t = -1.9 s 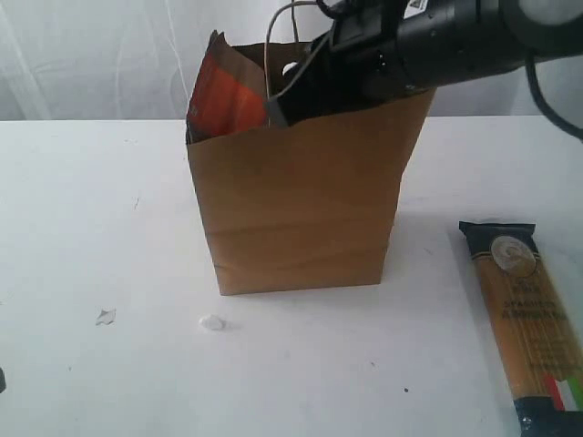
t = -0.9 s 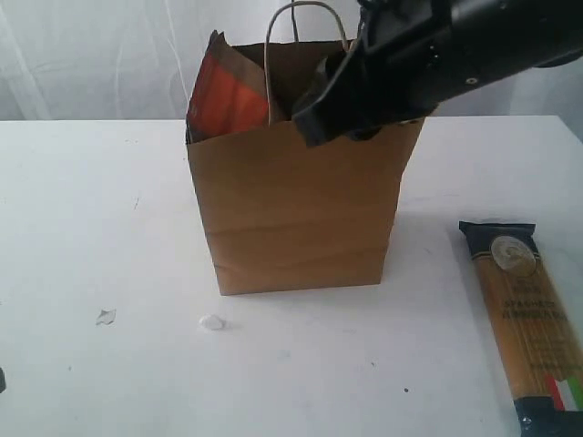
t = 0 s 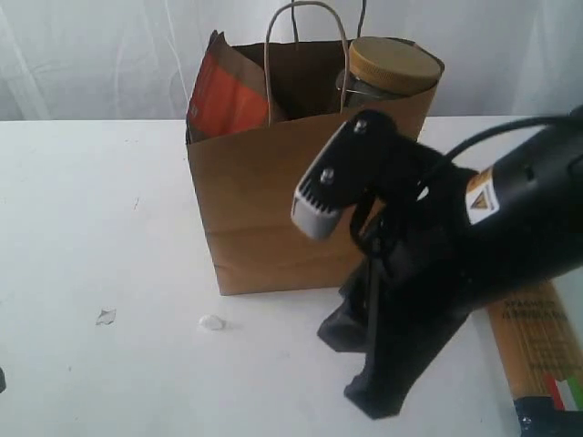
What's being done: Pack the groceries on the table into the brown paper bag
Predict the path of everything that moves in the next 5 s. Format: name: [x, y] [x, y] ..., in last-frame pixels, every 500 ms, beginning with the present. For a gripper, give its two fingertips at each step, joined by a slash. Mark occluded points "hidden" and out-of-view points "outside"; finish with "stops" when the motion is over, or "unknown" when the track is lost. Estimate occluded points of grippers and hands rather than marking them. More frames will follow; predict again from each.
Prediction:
robot's right gripper: [326, 342]/[346, 299] [245, 420]/[260, 368] [196, 389]/[225, 332] [171, 347]/[214, 316] [195, 337]/[235, 313] [207, 332]/[217, 325] [242, 335]/[246, 331] [256, 245]/[260, 241] [342, 127]/[347, 123] [369, 15]/[373, 14] [321, 38]/[325, 37]

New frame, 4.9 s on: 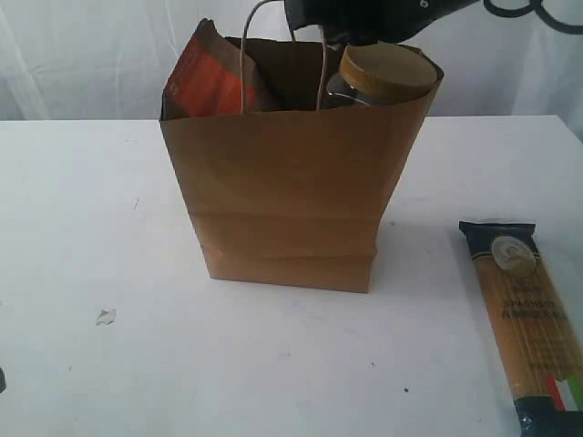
robot's right gripper: [325, 35]/[329, 34] [305, 51]/[310, 51] [298, 28]/[335, 23] [390, 34]/[431, 18] [499, 51]/[546, 32] [565, 72]/outside outside [522, 200]/outside [483, 256]/[547, 256] [465, 255]/[530, 253] [466, 252]/[503, 250]

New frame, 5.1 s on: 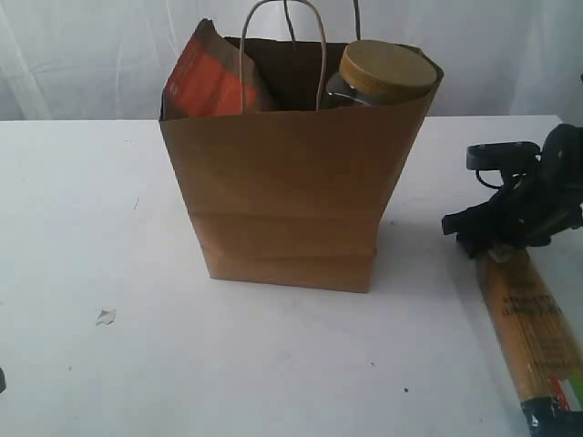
spaghetti packet: [532, 328] [535, 286] [509, 231] [520, 147] [498, 25] [439, 16] [378, 10] [322, 15] [308, 23] [304, 27] [284, 34]
robot's right gripper: [467, 249]/[504, 248] [485, 176]/[523, 175] [493, 123]/[535, 121] outside outside outside outside outside outside outside outside

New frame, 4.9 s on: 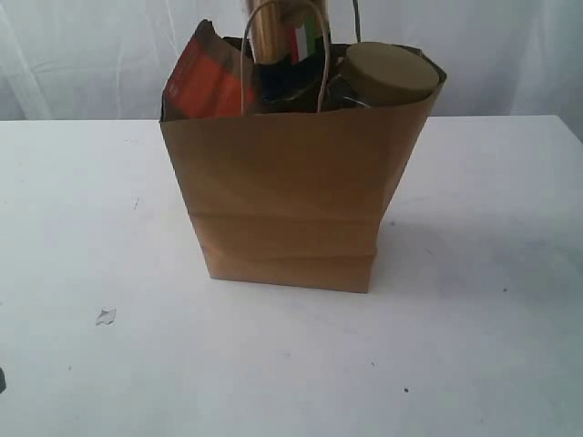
spaghetti packet: [287, 32] [272, 44] [267, 72] [266, 92] [281, 101] [288, 106] [281, 110] [233, 140] [208, 156] stops
robot's right gripper: outside outside outside outside outside [278, 17]/[310, 2] [284, 116]/[325, 92] [278, 81]/[334, 49] [283, 67]/[346, 31] [299, 36]/[367, 1] [338, 26]/outside

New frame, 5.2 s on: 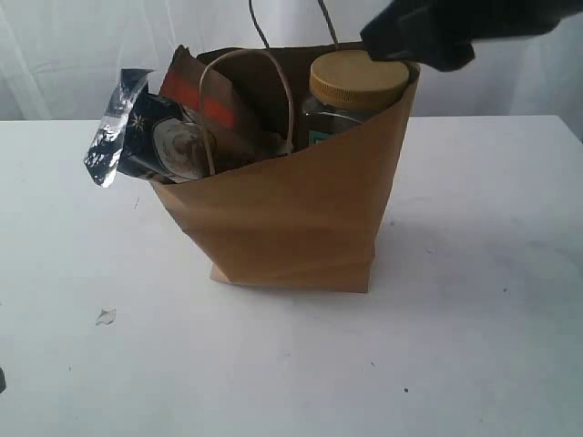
robot's right gripper: [370, 43]/[432, 8] [459, 168]/[461, 167] [481, 179]/[481, 179] [505, 213]/[505, 213] [545, 221]/[545, 220] outside outside outside outside outside outside

